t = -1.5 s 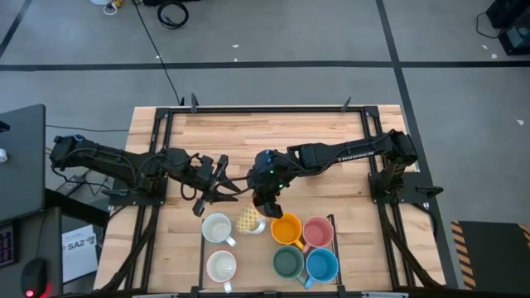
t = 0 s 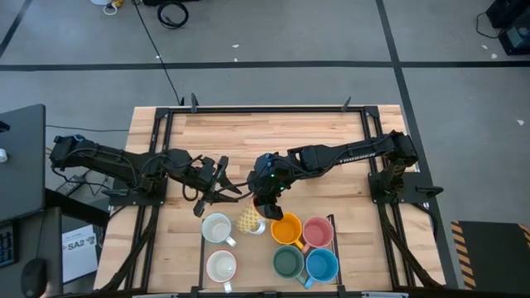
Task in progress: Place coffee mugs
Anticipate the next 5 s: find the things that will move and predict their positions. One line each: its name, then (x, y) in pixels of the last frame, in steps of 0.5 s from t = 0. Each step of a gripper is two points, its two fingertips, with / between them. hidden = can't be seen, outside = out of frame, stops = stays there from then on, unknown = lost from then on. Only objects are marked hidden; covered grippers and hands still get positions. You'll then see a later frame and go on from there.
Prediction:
yellow patterned mug: (251, 217) (251, 219) (252, 221) (252, 223) (252, 223) (253, 223) (255, 221) (251, 226) stops

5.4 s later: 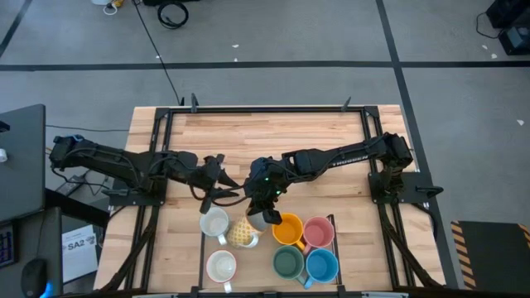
robot's left gripper: (241, 188)/(239, 195) (240, 192)/(238, 199) (238, 199)/(236, 205) (237, 201)/(235, 208) (237, 201)/(235, 208) (238, 200)/(235, 207) (241, 196)/(238, 204) (236, 204)/(232, 213) (240, 204)/(233, 220) (257, 213)/(249, 228) (258, 214)/(250, 228)

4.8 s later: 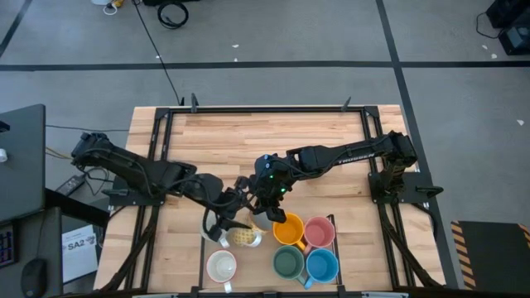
yellow patterned mug: (252, 228) (253, 228) (254, 228) (255, 228) (256, 229) (257, 229) (257, 230) (258, 231) stops
robot's left gripper: (258, 214)/(251, 228) (256, 215)/(248, 229) (254, 220)/(245, 233) (252, 221)/(243, 234) (251, 222)/(242, 235) (250, 225)/(240, 237) (250, 225)/(241, 238) (249, 229)/(239, 241) stops

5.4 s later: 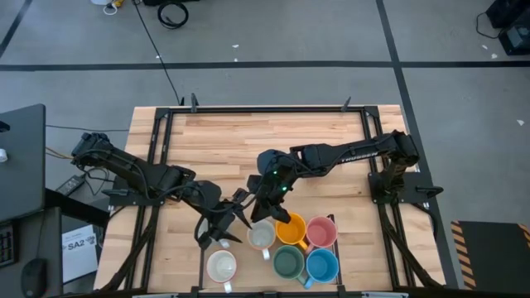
yellow patterned mug: (261, 235) (261, 235) (261, 235) (259, 242) (256, 249) (254, 256) stops
robot's left gripper: (251, 230)/(241, 242) (262, 216)/(255, 231) (266, 207)/(263, 221) (263, 220)/(259, 233) (259, 229)/(254, 241) (257, 239)/(249, 252) (256, 241)/(248, 254) (259, 235)/(252, 248) (260, 175)/(257, 189) (252, 135)/(253, 147) (249, 127)/(251, 139)
robot's right gripper: (253, 222)/(252, 220) (271, 195)/(270, 192) (288, 172)/(287, 169) (288, 172)/(287, 168) (288, 172)/(287, 169) (288, 172)/(287, 169) (288, 172)/(287, 169) (288, 172)/(287, 169) (291, 156)/(291, 152) (293, 136)/(294, 133) (297, 133)/(300, 127)

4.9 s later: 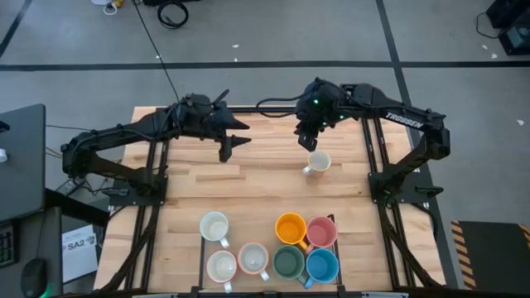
lilac patterned mug with yellow rim: (318, 163) (318, 163) (318, 163) (318, 163) (316, 160) (309, 149) (286, 129) (262, 145) (261, 180) (263, 200) (261, 208)
robot's left gripper: (249, 128)/(251, 140) (249, 127)/(251, 138) (249, 127)/(251, 138) (249, 127)/(251, 138) (249, 127)/(251, 138) (247, 126)/(249, 138) (220, 123)/(223, 134) (217, 120)/(220, 132) (218, 122)/(220, 133) (230, 136)/(231, 147) (239, 152)/(238, 164)
robot's right gripper: (295, 133)/(297, 128) (316, 142)/(321, 135) (325, 155)/(331, 149) (324, 156)/(329, 150) (324, 156)/(327, 154) (314, 146)/(315, 146) (294, 123)/(295, 123) (269, 136)/(269, 135) (260, 173)/(260, 171) (262, 188)/(261, 186) (261, 197)/(260, 195)

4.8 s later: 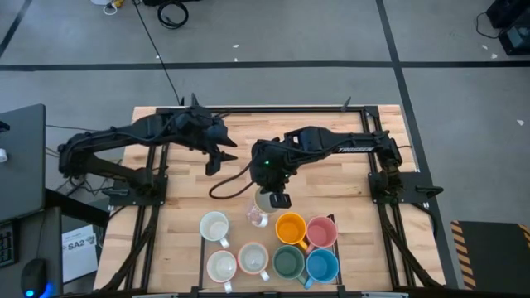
lilac patterned mug with yellow rim: (263, 206) (258, 211) (258, 214) (258, 216) (258, 219) (256, 219) (256, 219) (254, 221) (251, 222) (250, 224) (251, 228)
robot's left gripper: (237, 146)/(237, 158) (240, 160)/(239, 172) (244, 167)/(242, 179) (245, 168)/(243, 180) (249, 177)/(246, 189) (249, 178)/(247, 191) stops
robot's right gripper: (262, 194)/(262, 192) (258, 197)/(257, 195) (258, 198)/(258, 196) (259, 200)/(259, 198) (261, 206)/(261, 205) (259, 206)/(259, 205) (260, 208)/(260, 207) (258, 211)/(258, 208) (256, 213)/(257, 210) (254, 215)/(255, 209) (257, 221)/(257, 215)

